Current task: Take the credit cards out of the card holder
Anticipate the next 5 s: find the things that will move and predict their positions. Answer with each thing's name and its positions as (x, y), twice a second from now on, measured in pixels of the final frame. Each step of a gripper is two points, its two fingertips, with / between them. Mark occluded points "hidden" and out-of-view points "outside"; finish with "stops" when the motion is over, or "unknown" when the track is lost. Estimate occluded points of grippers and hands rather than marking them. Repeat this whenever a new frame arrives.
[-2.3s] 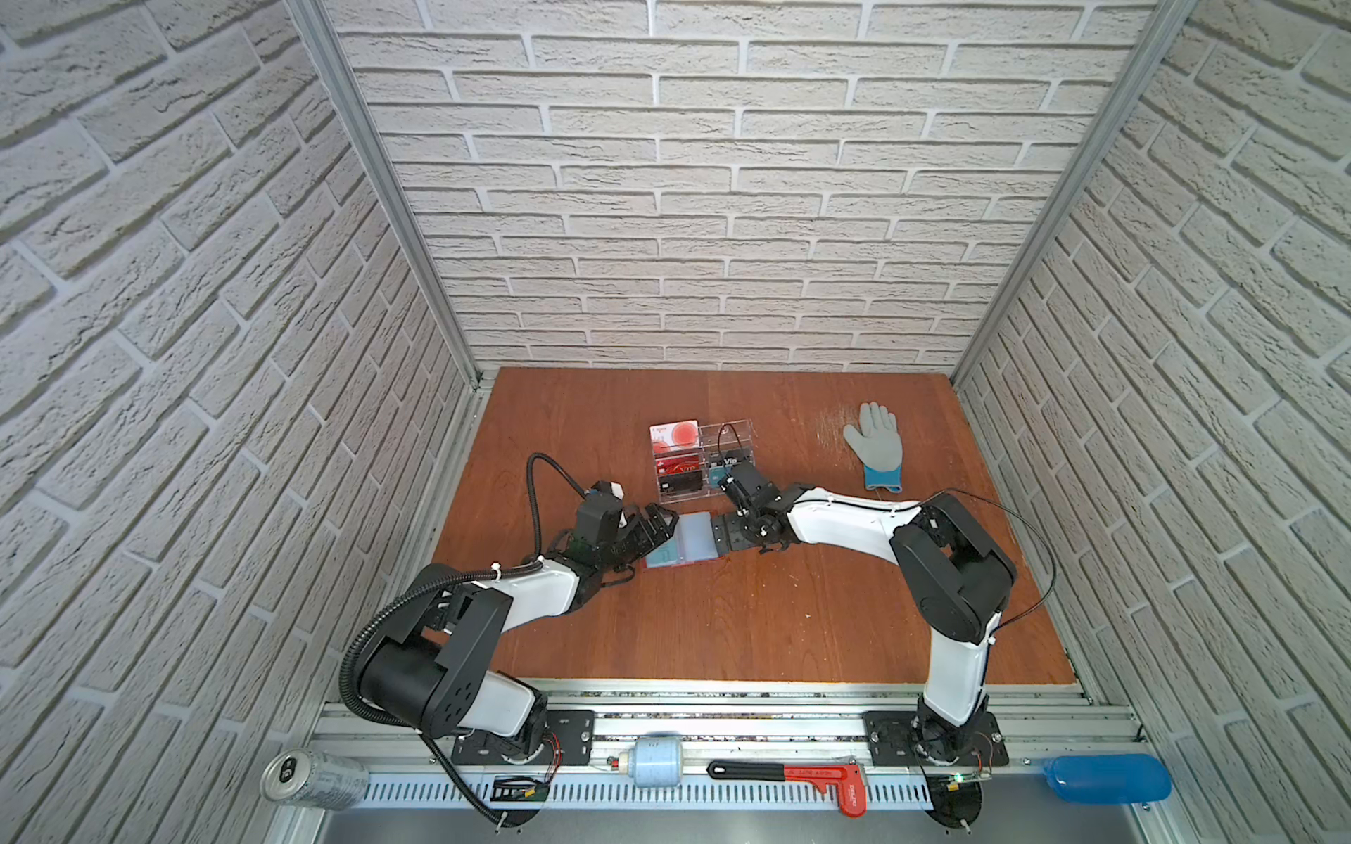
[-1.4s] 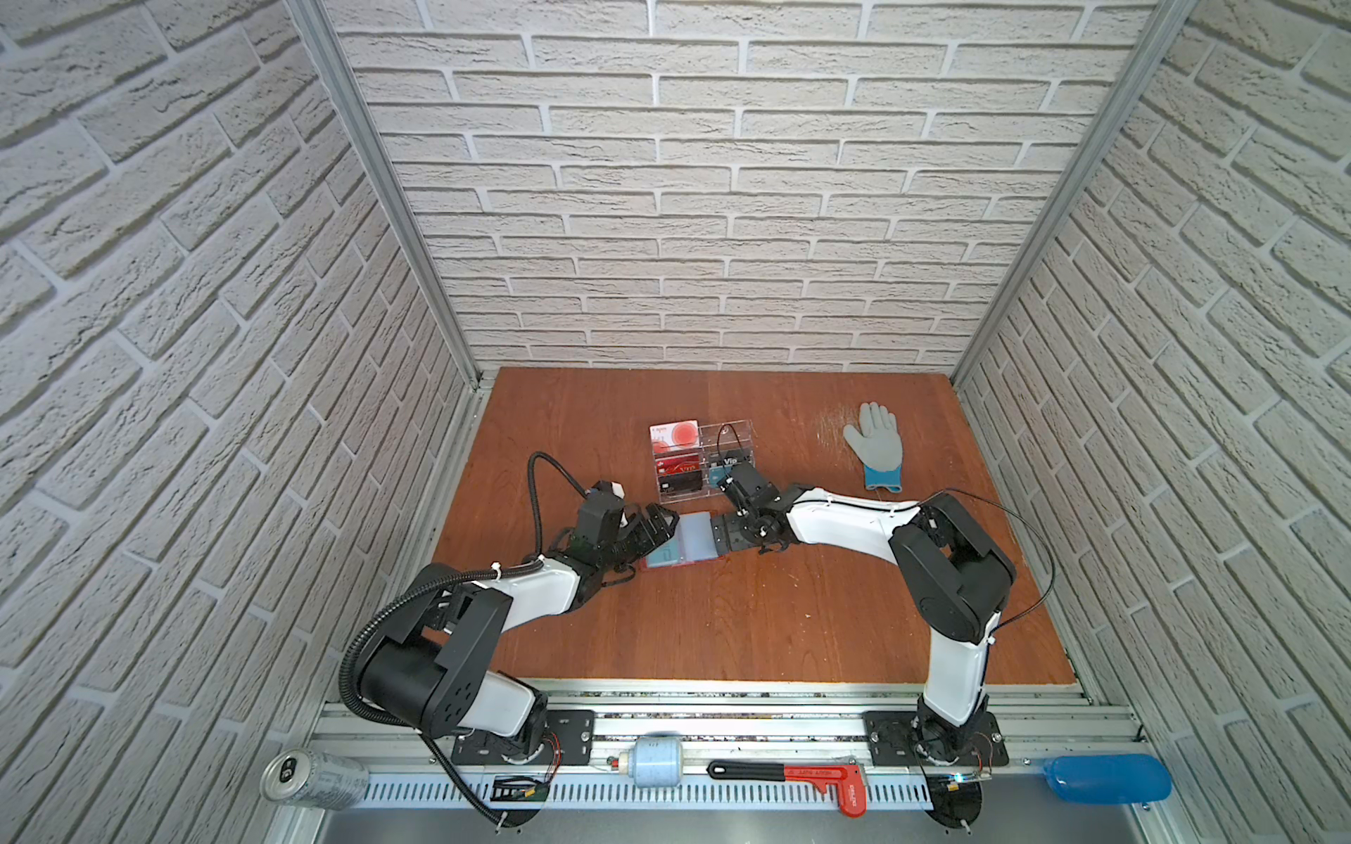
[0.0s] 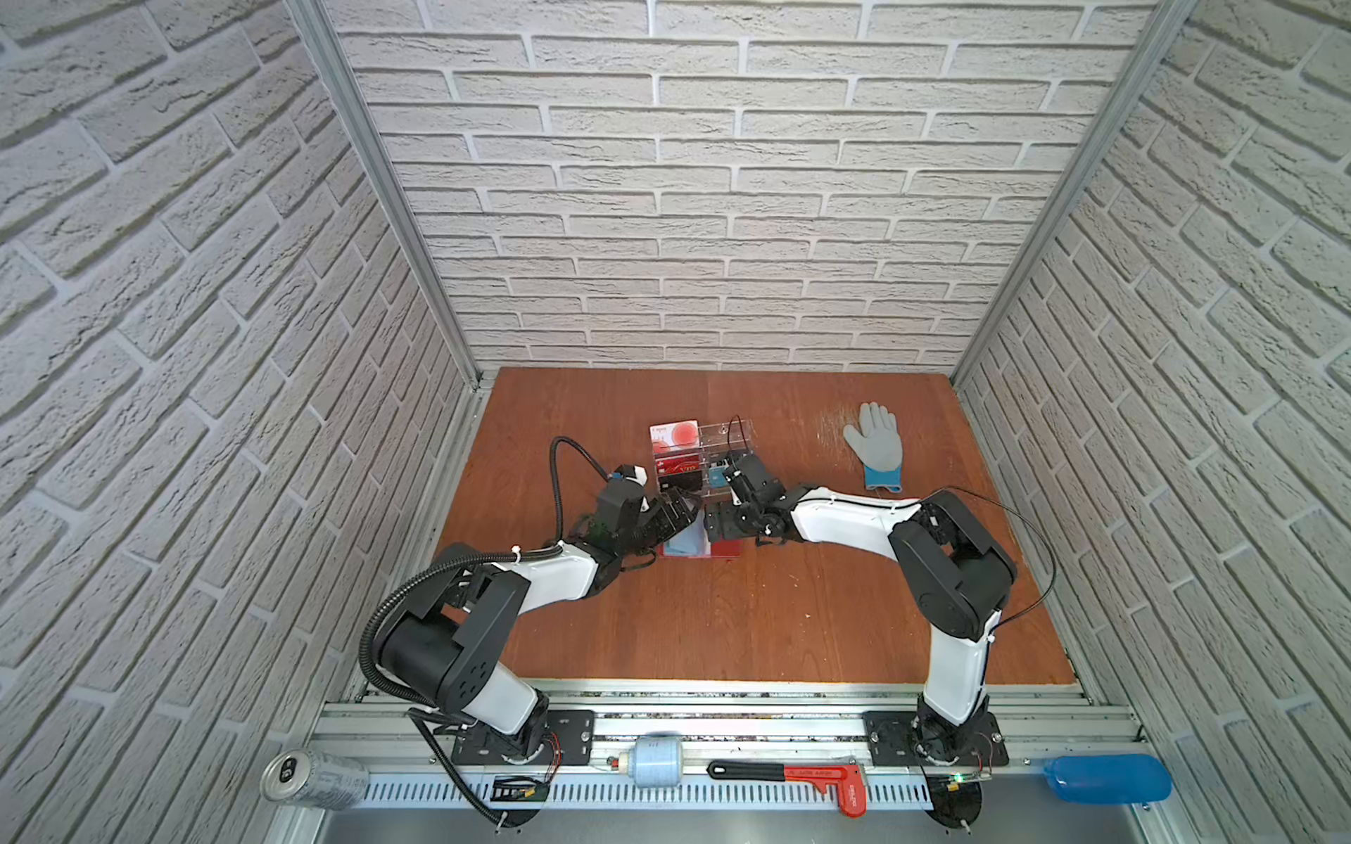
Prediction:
left gripper: (686, 525)/(695, 509) (696, 522)/(705, 505) (715, 521)/(726, 503) (718, 515)/(730, 497) (701, 516)/(714, 499) (689, 520)/(700, 504) (683, 522)/(693, 508) stops
right gripper: (709, 538)/(707, 515) (712, 531)/(710, 509) (725, 536)/(724, 514) (744, 545)/(745, 522) (731, 542)/(735, 520) (712, 536)/(716, 517) (703, 534)/(705, 516) (694, 531)/(694, 515) stops

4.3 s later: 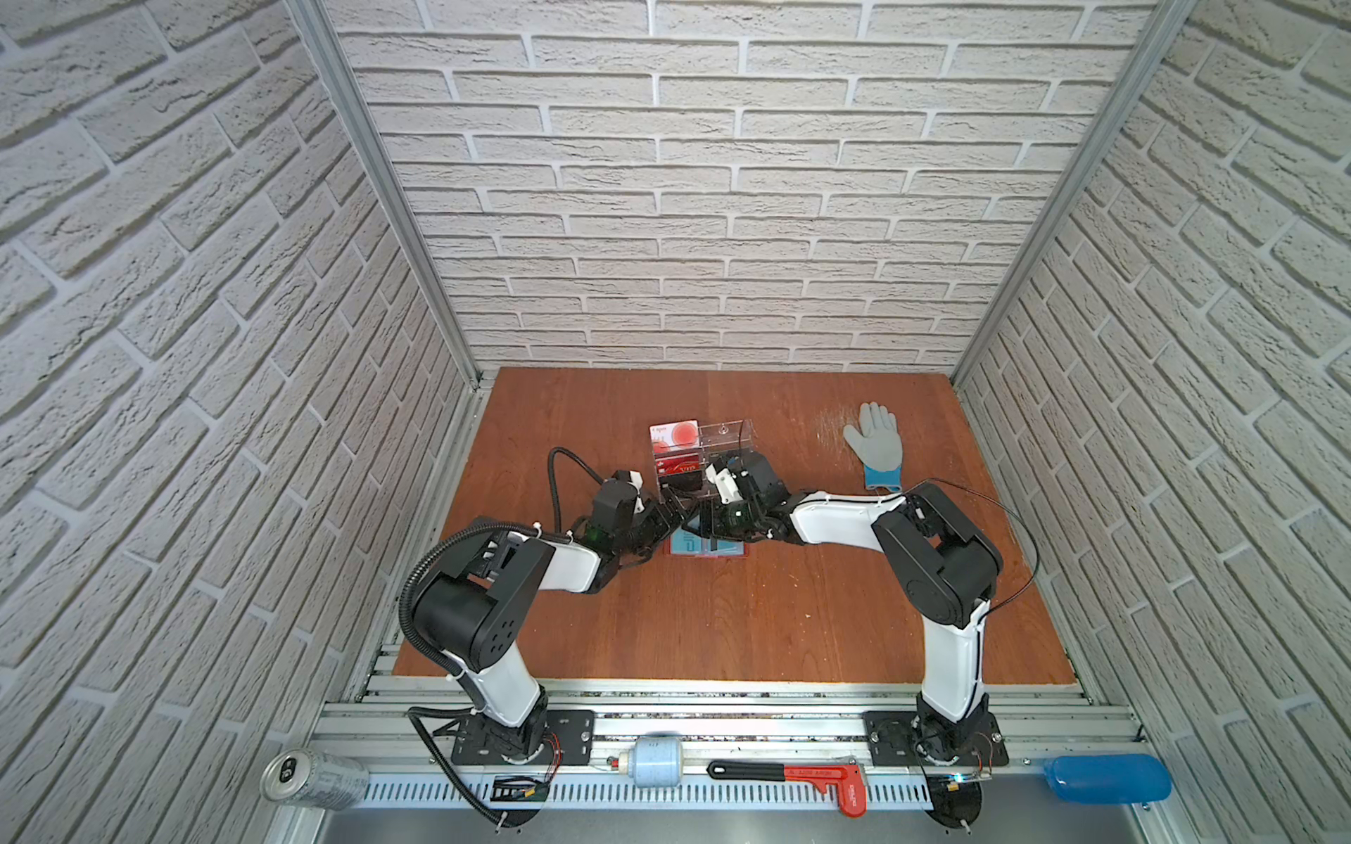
teal credit card: (690, 534) (690, 534) (690, 534) (691, 531) (693, 530) (694, 530) (697, 530) (702, 530) (716, 528) (724, 508) (727, 482)
right gripper: (686, 530)/(686, 515) (688, 531)/(688, 518) (690, 532)/(690, 521) (690, 530)/(692, 523) (693, 530)/(695, 523) (696, 530)/(698, 523) (700, 530)/(702, 524) (706, 531)/(708, 525) (721, 530)/(723, 524) (729, 510)/(732, 503) (734, 484)/(738, 476)

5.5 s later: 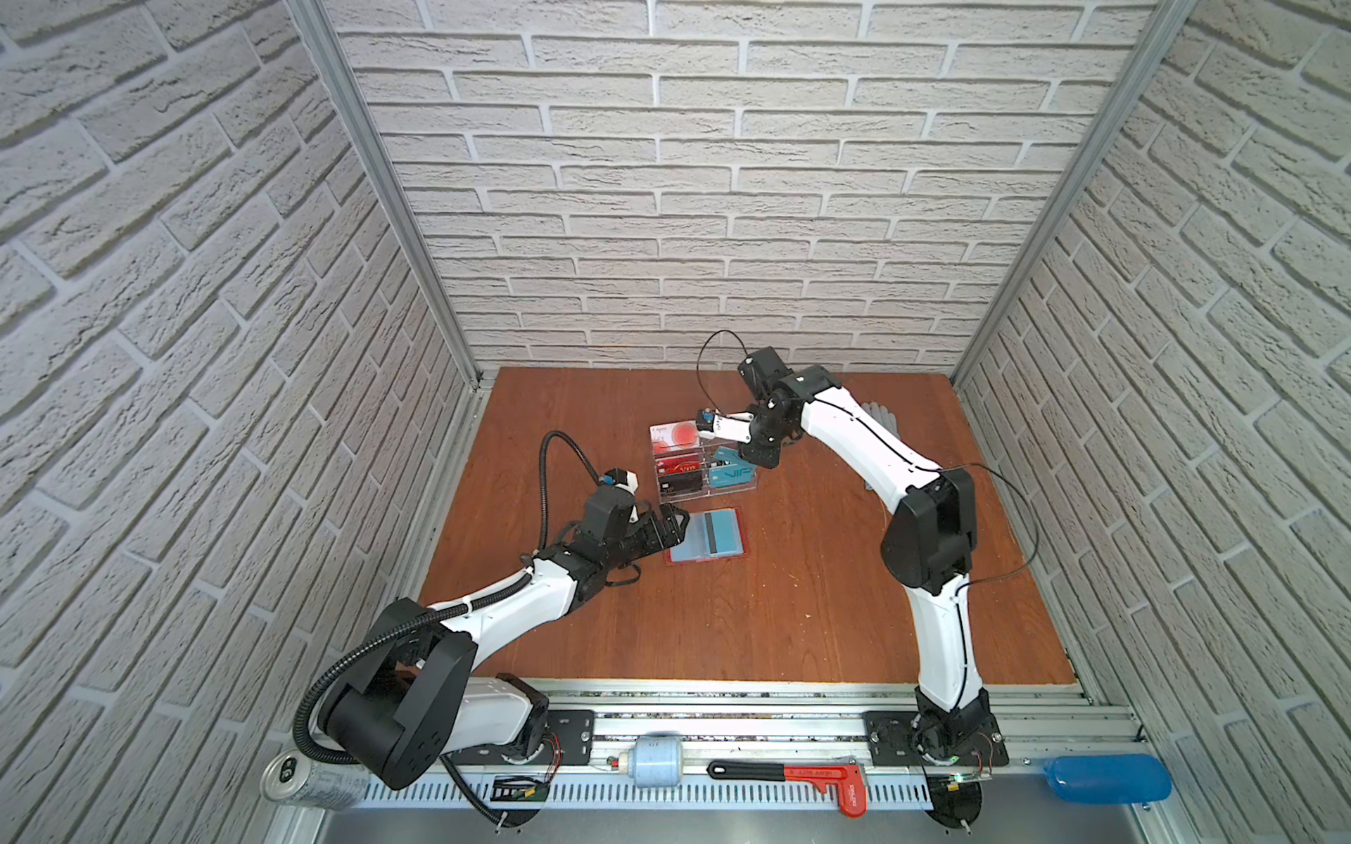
left gripper: (678, 540)/(688, 519) (678, 539)/(687, 518) (678, 538)/(685, 517) (678, 538)/(684, 517) (675, 538)/(682, 517) (673, 538)/(679, 517) (666, 536)/(673, 515) (602, 532)/(595, 505) (557, 534)/(545, 506) (559, 534)/(547, 504) (564, 525)/(553, 496)
right gripper: (739, 458)/(743, 449) (734, 468)/(739, 460) (733, 473)/(737, 464) (733, 473)/(737, 464) (732, 473)/(737, 464) (731, 477)/(737, 468) (739, 484)/(740, 465) (810, 516)/(803, 490) (847, 527)/(840, 500) (857, 538)/(853, 511) (838, 538)/(838, 506)

